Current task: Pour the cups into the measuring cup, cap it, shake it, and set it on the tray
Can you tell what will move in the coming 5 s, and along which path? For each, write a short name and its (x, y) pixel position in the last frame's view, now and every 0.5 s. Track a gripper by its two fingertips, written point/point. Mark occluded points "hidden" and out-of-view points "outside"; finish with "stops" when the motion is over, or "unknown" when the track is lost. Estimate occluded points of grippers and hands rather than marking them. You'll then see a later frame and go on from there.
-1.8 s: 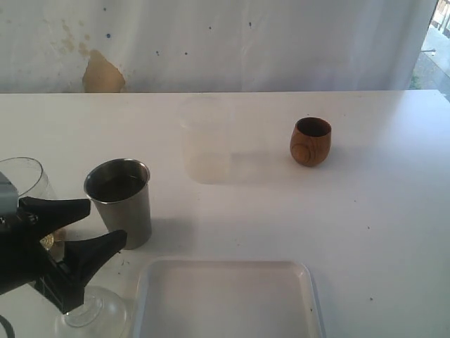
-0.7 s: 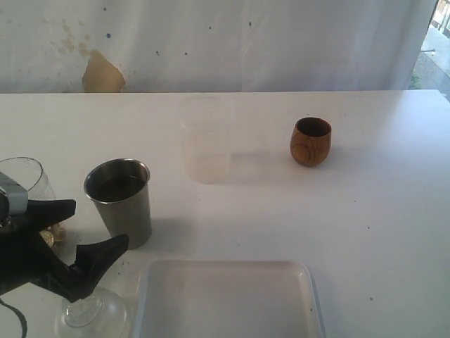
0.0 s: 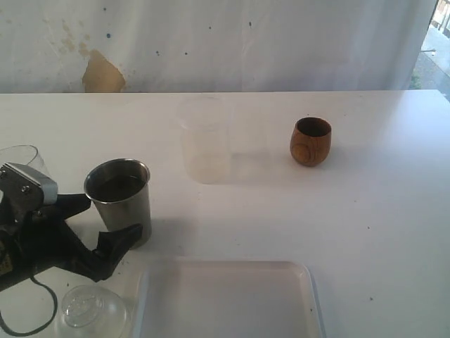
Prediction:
steel cup: (120, 203) (121, 202) (123, 201) (124, 201) (125, 201) (125, 201) (125, 201) (127, 200) (129, 199) (131, 189) (70, 117)
robot's left gripper: (91, 201)/(140, 230) (99, 198)/(145, 229) (101, 194)/(148, 225) (110, 194)/(154, 226) (122, 191)/(164, 223) (126, 184)/(167, 216) (116, 180)/(161, 207) (121, 182)/(165, 207) (127, 180)/(164, 201) (137, 182)/(167, 201) (85, 60)/(130, 80)

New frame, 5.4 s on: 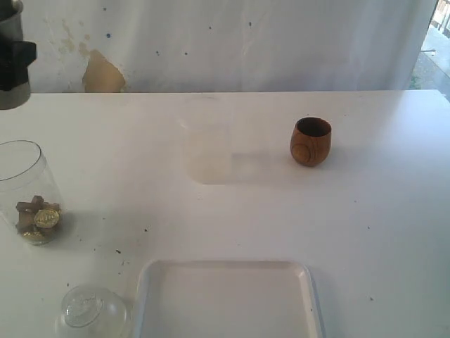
steel cup: (10, 54) hidden hidden hidden hidden hidden hidden (19, 174) (24, 165) (26, 161) (21, 170)
clear measuring cup: (27, 191) (27, 191) (27, 191) (30, 190) (35, 190) (45, 191) (59, 193) (71, 195) (78, 194) (81, 193) (76, 193)
robot's left gripper: outside/(38, 47) outside outside outside outside outside/(21, 155) (10, 152)/(45, 164) (10, 161)/(45, 173) (16, 152)/(50, 163) (29, 149)/(63, 161) (8, 149)/(47, 162)

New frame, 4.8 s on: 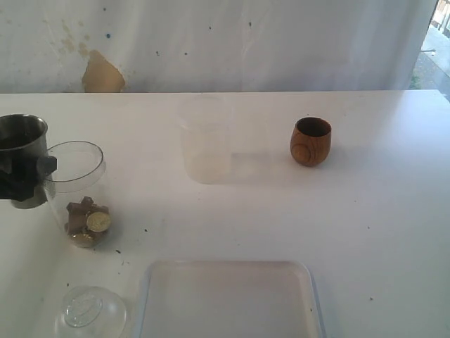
steel cup: (24, 160) (17, 184) (25, 197) (35, 197) (34, 189) (32, 164) (42, 124) (70, 96) (79, 94) (67, 96) (69, 96)
clear measuring cup: (77, 192) (74, 193) (79, 193) (89, 196) (95, 198) (97, 199) (97, 199) (97, 199) (97, 199) (97, 199) (91, 205)
robot's left gripper: (15, 146)/(52, 160) (3, 171)/(43, 183) (18, 188)/(56, 197) (28, 184)/(65, 195) (40, 182)/(75, 194) (26, 150)/(65, 162) (32, 104)/(69, 119) (73, 82)/(107, 103) (82, 77)/(114, 109) (75, 80)/(102, 119) (77, 78)/(102, 123)

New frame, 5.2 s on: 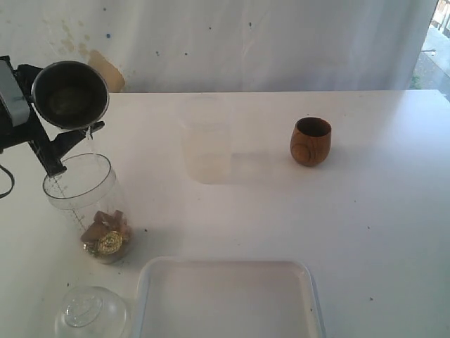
steel cup: (70, 96) (66, 85) (64, 78) (62, 76) (65, 81) (65, 82) (67, 84) (66, 83) (52, 87) (45, 111) (69, 138)
robot's left gripper: (78, 76)/(102, 122) (76, 70)/(103, 114) (70, 52)/(99, 102) (70, 50)/(98, 101) (71, 54)/(97, 105) (71, 53)/(97, 105) (71, 51)/(95, 104) (72, 50)/(93, 103) (54, 60)/(86, 102) (46, 108)/(81, 116) (67, 129)/(98, 141)

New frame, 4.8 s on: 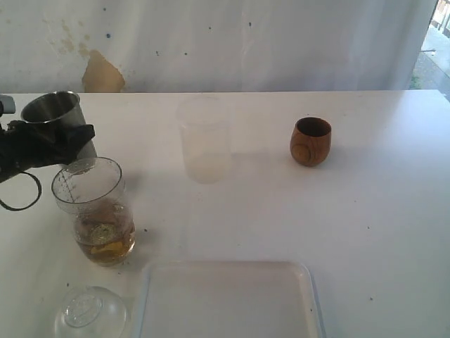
steel cup: (62, 131) (79, 144) (96, 149) stops
robot's left gripper: (61, 123)/(92, 129) (94, 130)/(123, 146) (102, 136)/(129, 149) (96, 134)/(133, 151) (98, 122)/(135, 139) (94, 109)/(132, 126) (78, 69)/(122, 87) (2, 7)/(62, 9) outside outside/(65, 251) (34, 280)/(108, 306)

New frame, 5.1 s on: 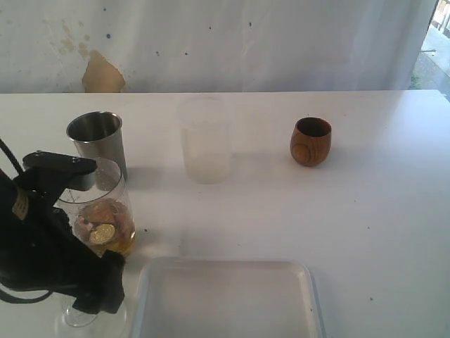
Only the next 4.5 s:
clear domed lid: (92, 315) (92, 315) (92, 315) (92, 315) (92, 315) (89, 318) (75, 258) (72, 144) (85, 163) (82, 165)
robot's left gripper: (41, 279)/(115, 303) (76, 288)/(121, 304) (67, 284)/(112, 301) (61, 300)/(106, 317) (73, 288)/(118, 302) (73, 295)/(104, 307) (51, 226)/(84, 241) (41, 106)/(78, 114) (67, 134)/(102, 142) (58, 128)/(92, 138)

